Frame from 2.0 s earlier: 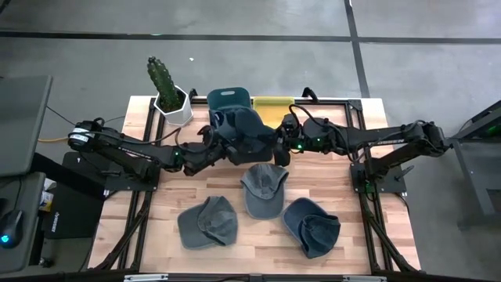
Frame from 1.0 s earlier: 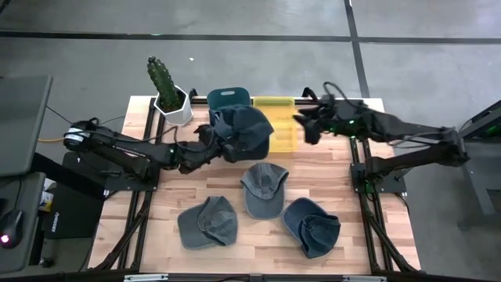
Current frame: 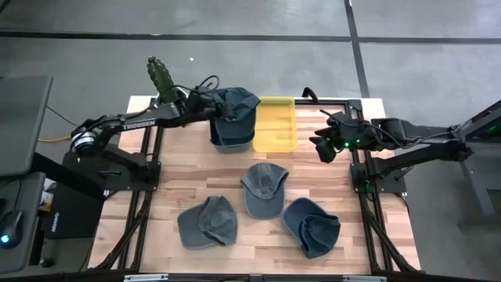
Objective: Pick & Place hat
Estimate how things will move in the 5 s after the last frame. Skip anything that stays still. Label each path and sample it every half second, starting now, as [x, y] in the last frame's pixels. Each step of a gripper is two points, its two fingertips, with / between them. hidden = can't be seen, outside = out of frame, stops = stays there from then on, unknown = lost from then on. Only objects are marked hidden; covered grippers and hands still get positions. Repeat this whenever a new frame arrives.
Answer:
robot's left gripper: [228, 108]/[228, 108] [223, 111]/[223, 111] [225, 111]/[230, 111] [220, 109]/[232, 109] [219, 106]/[230, 106] [215, 98]/[226, 97] [227, 110]/[236, 114] [236, 136]/[244, 141] [237, 154]/[244, 162] [235, 162]/[241, 171] [235, 164]/[240, 175]
robot's right gripper: [309, 140]/[314, 135] [309, 139]/[314, 134] [310, 139]/[315, 134] [309, 141]/[314, 136] [309, 142]/[314, 137] [309, 143]/[313, 138] [310, 144]/[314, 139] [320, 160]/[324, 154] [326, 186]/[329, 179] [324, 221]/[327, 214] [308, 251]/[310, 243]

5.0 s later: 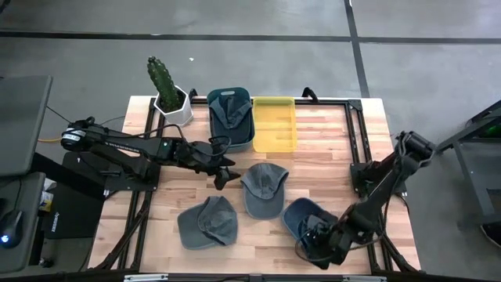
blue denim cap: [312, 227] [312, 227] [312, 227] [312, 227] [311, 226] [313, 223] [316, 219] [321, 208] [322, 191] [311, 174] [296, 157]
robot's right gripper: [308, 251]/[310, 243] [309, 253]/[311, 245] [307, 257]/[311, 244] [300, 256]/[306, 243] [301, 251]/[307, 240] [307, 246]/[307, 246] [312, 244]/[312, 244] [324, 229]/[324, 229] [328, 214]/[328, 214] [323, 185]/[323, 184] [316, 170]/[316, 170]

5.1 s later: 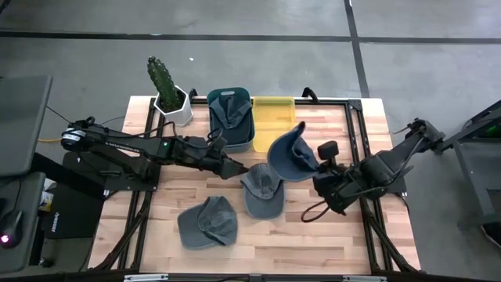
blue denim cap: [294, 154] [280, 168] [269, 169] [260, 169] [256, 167] [251, 169] [250, 169] [251, 167] [251, 167] [252, 158] [250, 140]
robot's left gripper: [243, 166]/[249, 170] [243, 164]/[249, 167] [243, 159]/[249, 161] [245, 153]/[251, 155] [241, 157]/[248, 158] [241, 161]/[249, 162] [247, 163]/[255, 163] [250, 163]/[251, 163] [251, 164]/[251, 164] [251, 160]/[251, 160] [246, 135]/[246, 135]
robot's right gripper: [315, 169]/[315, 169] [306, 169]/[305, 168] [294, 168]/[294, 167] [284, 165]/[283, 165] [277, 164]/[277, 164] [269, 161]/[268, 161] [272, 161]/[271, 161] [273, 161]/[273, 161] [275, 163]/[272, 158] [297, 168]/[295, 157] [309, 178]/[312, 166]

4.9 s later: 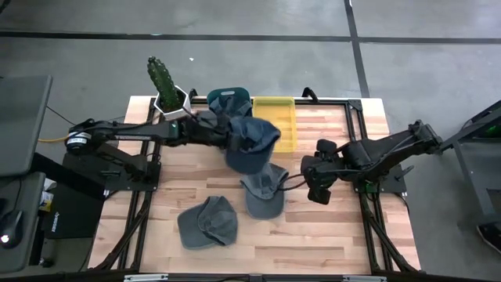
blue denim cap: [252, 144] [235, 117] [232, 111] [233, 114] stops
robot's left gripper: [248, 141]/[248, 141] [231, 114]/[231, 114] [224, 106]/[224, 106] [225, 112]/[225, 112] [222, 110]/[228, 110] [216, 106]/[226, 107] [206, 107]/[213, 107] [218, 104]/[218, 104] [211, 107]/[212, 107] [206, 102]/[212, 103] [223, 106]/[223, 106]
robot's right gripper: [309, 179]/[311, 167] [310, 176]/[315, 166] [312, 175]/[318, 167] [312, 174]/[318, 167] [311, 173]/[318, 166] [310, 174]/[317, 167] [310, 174]/[316, 167] [309, 170]/[316, 163] stops

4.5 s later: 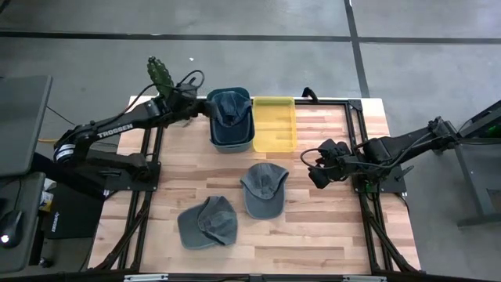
robot's left gripper: [206, 102]/[212, 103] [223, 106]/[223, 106] [221, 117]/[221, 117] [227, 113]/[227, 113] [238, 101]/[238, 101] [239, 144]/[239, 144] [226, 178]/[226, 178] [208, 179]/[208, 179] [197, 181]/[197, 181] [191, 184]/[191, 184] [191, 185]/[191, 185]
robot's right gripper: [309, 170]/[315, 163] [308, 168]/[315, 161] [308, 168]/[315, 162] [309, 171]/[315, 165] [308, 173]/[314, 166] [306, 173]/[311, 164] [294, 186]/[298, 181] [293, 181]/[298, 179] [287, 178]/[293, 179] [277, 180]/[287, 182] [270, 185]/[280, 188]

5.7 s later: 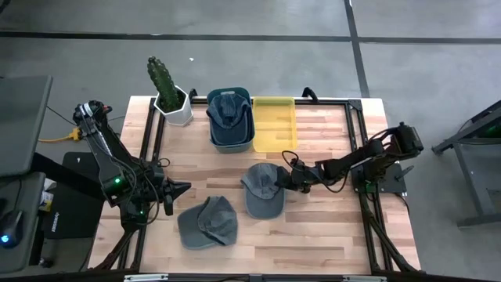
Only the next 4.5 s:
grey cap: [265, 190] [263, 191] [262, 190] [270, 177] [281, 149] [285, 123] [284, 109] [277, 112] [275, 116] [275, 118]
robot's right gripper: [274, 186]/[278, 187] [275, 186]/[276, 186] [272, 186]/[273, 186] [280, 176]/[280, 176] [294, 145]/[294, 145] [301, 123]/[301, 123] [295, 103]/[295, 103] [285, 107]/[286, 107] [286, 109]/[286, 109] [282, 111]/[285, 112]

